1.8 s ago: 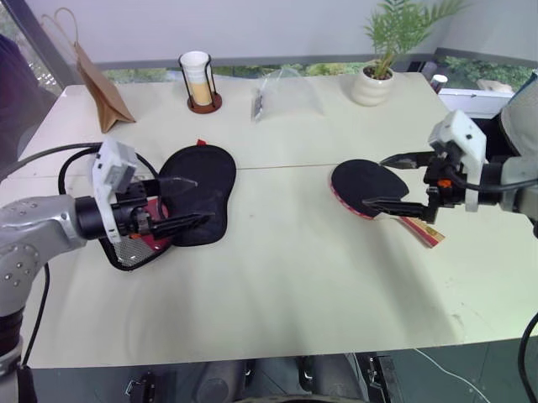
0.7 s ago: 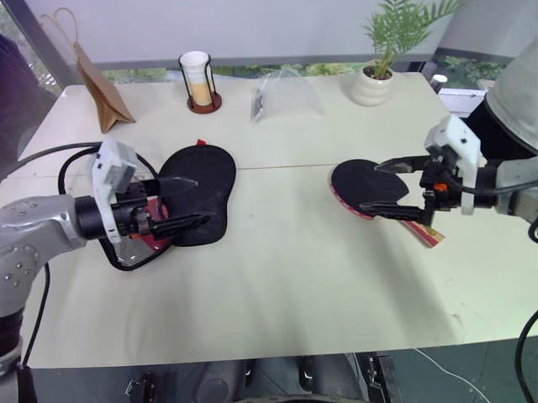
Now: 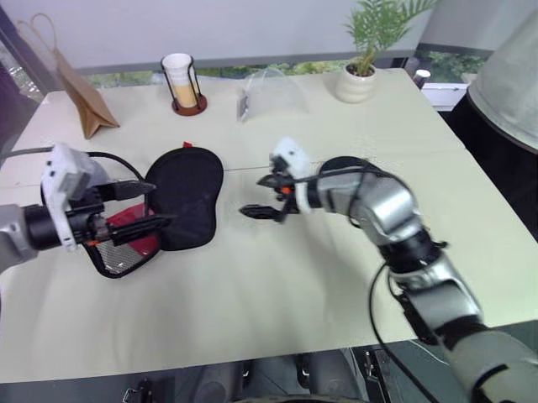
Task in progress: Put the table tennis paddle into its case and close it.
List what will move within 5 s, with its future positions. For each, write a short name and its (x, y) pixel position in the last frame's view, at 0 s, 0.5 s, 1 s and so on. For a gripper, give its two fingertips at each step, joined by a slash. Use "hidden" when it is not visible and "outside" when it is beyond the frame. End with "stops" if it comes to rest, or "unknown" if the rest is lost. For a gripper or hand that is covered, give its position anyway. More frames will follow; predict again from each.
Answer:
table tennis paddle: (364, 193) (361, 192) (355, 192) (355, 192) (359, 193) (362, 193) (367, 195) (364, 191) (360, 187) (293, 173) (266, 197)
black and red paddle case: (138, 209) (134, 210) (127, 213) (154, 220) (204, 231) (235, 238) stops
blue plush zipper charm: (91, 175) (85, 176) (78, 181) (101, 189) (144, 199) (170, 205) (176, 205) (174, 205) stops
left gripper: (156, 186)/(177, 217) (138, 190)/(161, 221) (137, 187)/(159, 220) (146, 188)/(167, 221) (161, 191)/(181, 223) (173, 193)/(192, 225) (182, 192)/(201, 224) (189, 191)/(206, 224) (196, 190)/(211, 224) (199, 190)/(213, 224) (200, 194)/(214, 228)
right gripper: (256, 182)/(239, 210) (204, 204)/(197, 238) (195, 212)/(194, 228) (225, 216)/(225, 224) (280, 217)/(277, 223) (323, 205)/(315, 217) (377, 174)/(354, 202) (387, 190)/(372, 209) (397, 207)/(389, 217) (332, 199)/(323, 208) (302, 223)/(297, 231)

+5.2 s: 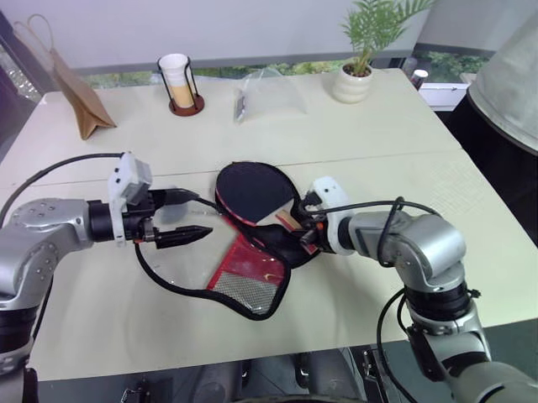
table tennis paddle: (264, 201) (261, 204) (263, 205) (265, 206) (266, 206) (268, 206) (270, 206) (272, 206) (272, 206) (274, 208) (283, 244)
black and red paddle case: (235, 240) (235, 240) (234, 240) (235, 240) (237, 240) (262, 211) (273, 212) (275, 212) (275, 212) (277, 212) (285, 253)
blue plush zipper charm: (171, 205) (170, 205) (168, 205) (169, 205) (171, 205) (174, 201) (181, 191) (183, 186) (186, 186) (187, 186) (206, 202)
left gripper: (200, 196)/(214, 229) (183, 199)/(198, 233) (163, 203)/(178, 237) (129, 210)/(145, 244) (129, 244)/(145, 275) (221, 191)/(233, 228) (263, 192)/(275, 219) (244, 173)/(253, 211) (224, 196)/(236, 234) (223, 193)/(237, 233) (228, 200)/(240, 240)
right gripper: (298, 228)/(294, 236) (292, 219)/(283, 233) (293, 206)/(278, 229) (297, 190)/(280, 222) (306, 169)/(293, 206) (330, 154)/(314, 191) (351, 171)/(332, 199) (327, 205)/(312, 222) (313, 212)/(301, 228) (308, 225)/(303, 230) (315, 275)/(311, 280)

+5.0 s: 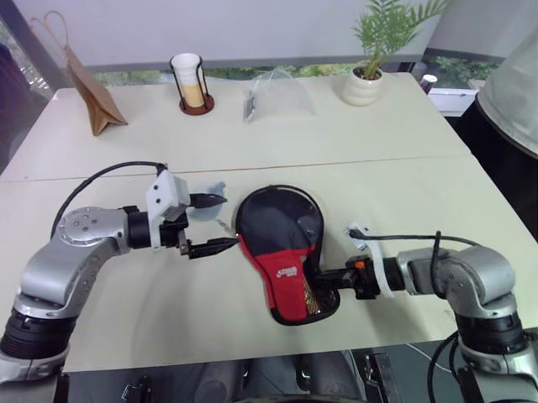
blue plush zipper charm: (206, 202) (206, 204) (205, 202) (199, 204) (199, 204) (200, 204) (210, 199) (249, 163) (315, 156) (346, 170) (329, 185)
left gripper: (228, 200)/(240, 240) (226, 207)/(237, 247) (219, 205)/(230, 244) (186, 188)/(200, 226) (165, 180)/(183, 217) (186, 184)/(203, 215) (212, 199)/(217, 202) (248, 164)/(253, 167) (314, 156)/(319, 159) (343, 171)/(348, 175) (330, 146)/(347, 173)
right gripper: (315, 275)/(311, 280) (317, 285)/(313, 290) (361, 246)/(339, 263) (272, 203)/(267, 242) (266, 216)/(261, 249) (265, 218)/(260, 252) (269, 218)/(262, 251) (272, 220)/(262, 252) (259, 223)/(250, 260) (259, 229)/(251, 264) (261, 228)/(253, 264)

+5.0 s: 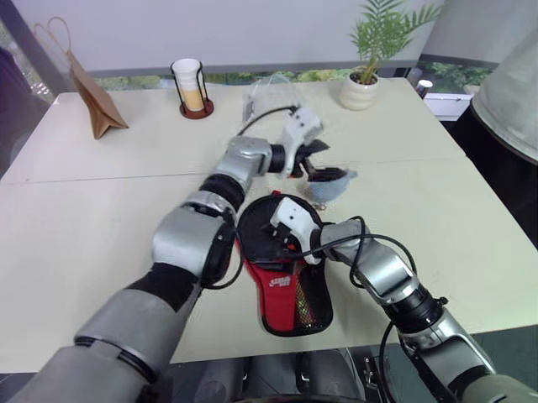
table tennis paddle: (284, 252) (285, 251) (285, 251) (284, 251) (283, 251) (285, 251) (287, 252) (289, 253) (292, 254) (298, 257) (298, 257)
black and red paddle case: (285, 263) (286, 262) (287, 261) (285, 261) (285, 261) (286, 261) (289, 262) (290, 263) (293, 264) (298, 267) (298, 267)
blue plush zipper charm: (329, 185) (322, 184) (322, 181) (323, 179) (326, 180) (340, 195) (351, 219) (356, 253) (368, 293) (367, 309) (376, 341)
left gripper: (330, 146)/(347, 173) (294, 184)/(294, 216) (285, 211)/(281, 247) (288, 223)/(287, 260) (291, 225)/(290, 262) (293, 226)/(292, 263) (293, 227)/(293, 264) (293, 228)/(294, 264) (294, 230)/(296, 266) stops
right gripper: (261, 228)/(253, 264) (285, 201)/(276, 238) (311, 169)/(303, 208) (323, 158)/(321, 194) (329, 172)/(327, 183) (347, 192)/(345, 197) (356, 221)/(356, 228) (363, 258)/(363, 264) (376, 301)/(376, 308) (376, 317)/(376, 324) (384, 343)/(383, 352)

